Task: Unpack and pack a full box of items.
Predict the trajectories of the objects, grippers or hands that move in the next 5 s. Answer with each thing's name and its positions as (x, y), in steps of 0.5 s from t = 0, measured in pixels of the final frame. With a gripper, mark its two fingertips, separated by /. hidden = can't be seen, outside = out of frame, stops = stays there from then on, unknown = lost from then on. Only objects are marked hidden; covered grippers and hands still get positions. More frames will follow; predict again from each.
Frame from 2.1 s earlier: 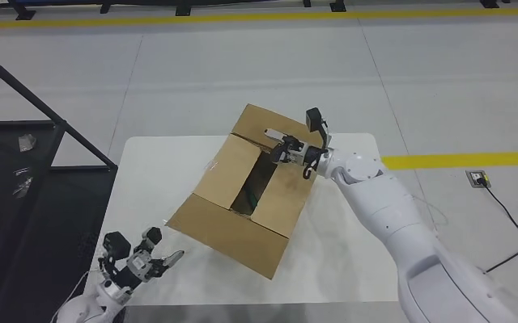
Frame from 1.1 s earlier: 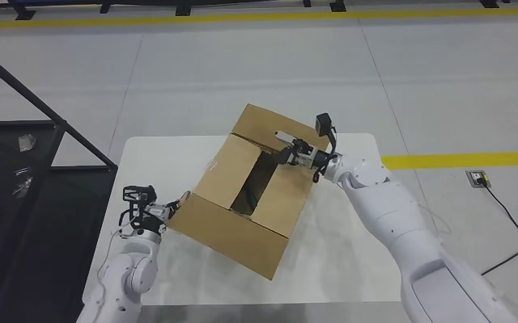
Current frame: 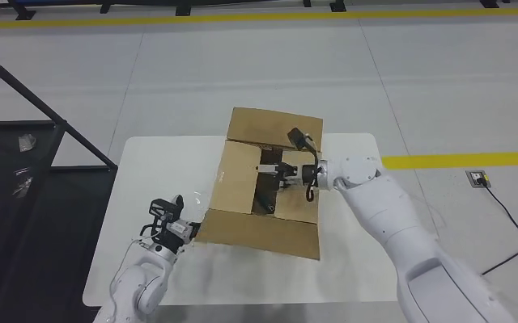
robot's left gripper: (177, 196)/(218, 214) (181, 203)/(221, 223) (143, 205)/(185, 214) (167, 190)/(209, 199) (176, 191)/(217, 204) (184, 199)/(222, 219) (164, 202)/(203, 218) (129, 211)/(169, 219) (133, 216)/(174, 228) (130, 218)/(175, 232) (165, 195)/(204, 213)
robot's right gripper: (257, 167)/(271, 181) (250, 186)/(272, 194) (244, 184)/(259, 192) (253, 154)/(259, 170) (255, 163)/(268, 180) (247, 178)/(262, 193) (239, 190)/(259, 201) (241, 174)/(258, 191) (242, 170)/(255, 189) stops

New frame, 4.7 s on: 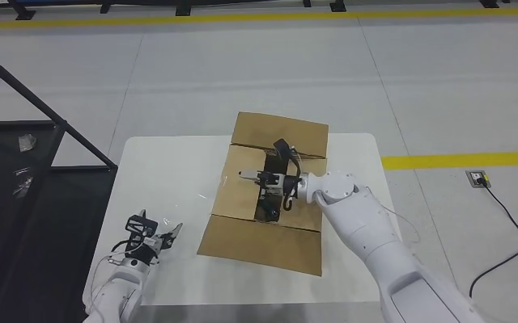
robot's left gripper: (140, 211)/(184, 226) (178, 190)/(215, 209) (177, 176)/(215, 193) (164, 176)/(201, 194) (154, 186)/(195, 201) (140, 202)/(184, 221) (166, 192)/(213, 220) (151, 180)/(201, 198) (129, 191)/(177, 200) (138, 194)/(183, 203) (129, 187)/(183, 199)
robot's right gripper: (240, 172)/(253, 189) (243, 171)/(255, 188) (247, 171)/(258, 188) (246, 169)/(257, 187) (245, 168)/(253, 185) (240, 154)/(243, 174) (219, 142)/(227, 161) (215, 155)/(223, 167) (246, 163)/(244, 164) (250, 163)/(248, 161) (257, 200)/(254, 174)

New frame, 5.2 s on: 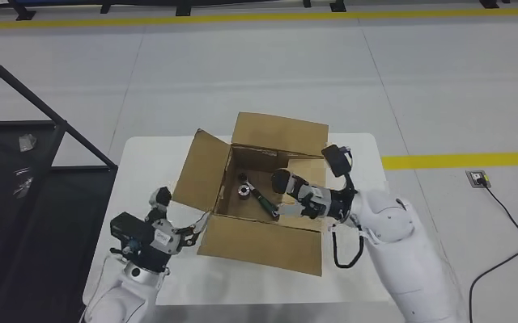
robot's left gripper: (160, 187)/(214, 213) (234, 177)/(277, 205) (237, 184)/(278, 211) (268, 204)/(296, 216) (281, 202)/(302, 205) (286, 197)/(297, 200) (296, 184)/(307, 191) (327, 186)/(352, 195) (342, 193)/(374, 201) (335, 195)/(374, 202) (335, 183)/(374, 188)
robot's right gripper: (279, 212)/(273, 176) (331, 241)/(317, 194) (325, 243)/(312, 195) (334, 249)/(322, 200) (337, 250)/(325, 202) (340, 251)/(327, 202) (344, 250)/(330, 200) (373, 260)/(358, 204) (420, 263)/(402, 208) (420, 268)/(404, 214) (419, 261)/(401, 209)

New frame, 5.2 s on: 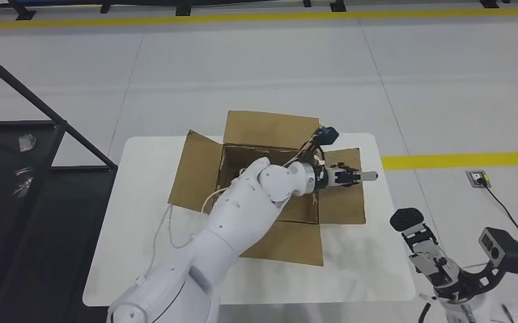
robot's left gripper: (343, 171)/(379, 176) (303, 120)/(327, 126) (166, 152)/(170, 162) (142, 166)/(140, 176) (153, 177)/(147, 174) (146, 186)/(132, 174) (150, 188)/(146, 171) (142, 190)/(144, 172) (161, 193)/(170, 177) (174, 190)/(180, 183) (185, 189)/(185, 189)
robot's right gripper: (418, 262)/(400, 209) (348, 252)/(354, 189) (253, 229)/(279, 172) (234, 216)/(261, 165) (226, 221)/(242, 173) (225, 210)/(244, 171) (224, 208)/(247, 171) (224, 208)/(247, 171) (231, 211)/(251, 174) stops

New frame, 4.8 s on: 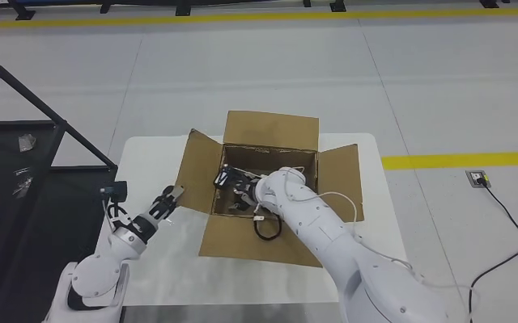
cardboard box: (267, 187) (272, 186) (274, 189) (272, 192) (280, 190) (284, 190) stops
robot's left gripper: (180, 189)/(183, 185) (190, 194)/(190, 194) (195, 207)/(195, 207) (185, 203)/(185, 203) (194, 201)/(194, 201) (198, 203)/(199, 203) (202, 204)/(202, 204) (201, 202)/(201, 202) (191, 205)/(205, 203) stops
robot's right gripper: (228, 212)/(249, 176) (230, 215)/(249, 178) (231, 221)/(248, 183) (230, 226)/(246, 187) (234, 216)/(255, 181) (237, 219)/(256, 184) (240, 218)/(260, 183) (241, 220)/(261, 185) (238, 215)/(259, 180) (244, 215)/(265, 182) (244, 210)/(262, 185)

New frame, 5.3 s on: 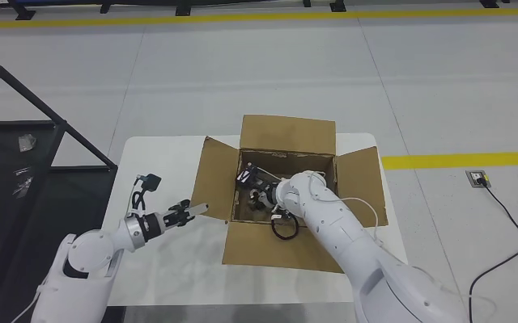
cardboard box: (287, 191) (287, 191) (287, 191) (287, 191) (287, 191) (285, 191) (276, 194) (270, 195) stops
silver metal socket: (255, 195) (254, 195) (254, 195) hidden hidden hidden hidden hidden (361, 191) (385, 203) (378, 208)
robot's left gripper: (192, 207)/(207, 206) (191, 207)/(205, 207) (188, 209)/(201, 209) (185, 204)/(198, 203) (191, 202)/(202, 201) (200, 198)/(201, 198) (190, 198)/(191, 198) (184, 199)/(184, 199) (177, 203)/(185, 200) stops
robot's right gripper: (245, 206)/(259, 188) (243, 212)/(266, 183) (247, 205)/(259, 190) (247, 197)/(251, 192) (245, 189)/(250, 184) (257, 195)/(264, 189) (253, 192)/(259, 186) (275, 189)/(283, 183) (372, 193)/(384, 190) (385, 201)/(395, 201) (375, 205)/(382, 204)

